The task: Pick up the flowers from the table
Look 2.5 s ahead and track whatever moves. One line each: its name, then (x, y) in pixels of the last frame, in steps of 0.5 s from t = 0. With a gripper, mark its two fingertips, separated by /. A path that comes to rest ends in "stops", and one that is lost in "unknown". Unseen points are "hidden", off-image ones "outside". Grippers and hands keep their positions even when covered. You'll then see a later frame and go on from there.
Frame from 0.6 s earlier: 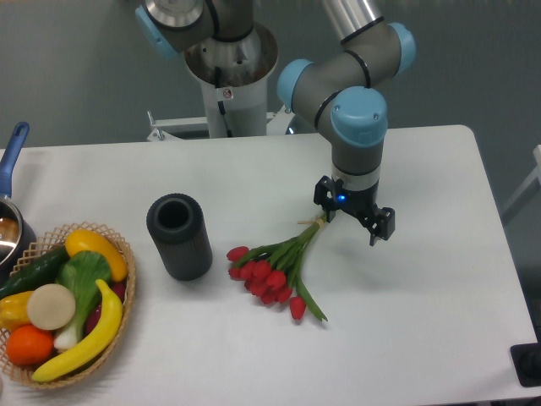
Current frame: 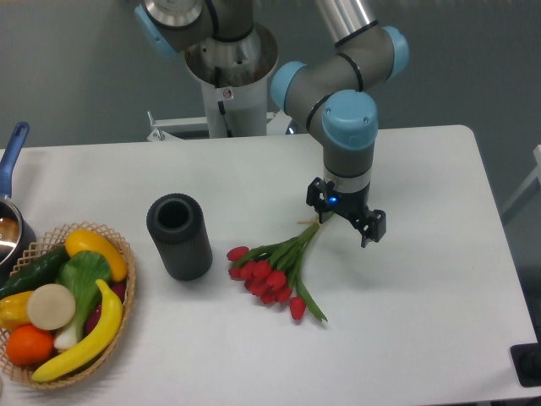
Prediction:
bouquet of red tulips: (283, 261) (283, 261) (283, 261) (285, 261) (303, 265) (333, 270)
gripper: (365, 243)/(326, 221) (339, 244)/(304, 222) (320, 254)/(285, 232) (311, 260)/(285, 243) (308, 254)/(308, 254) (350, 252)/(350, 252)

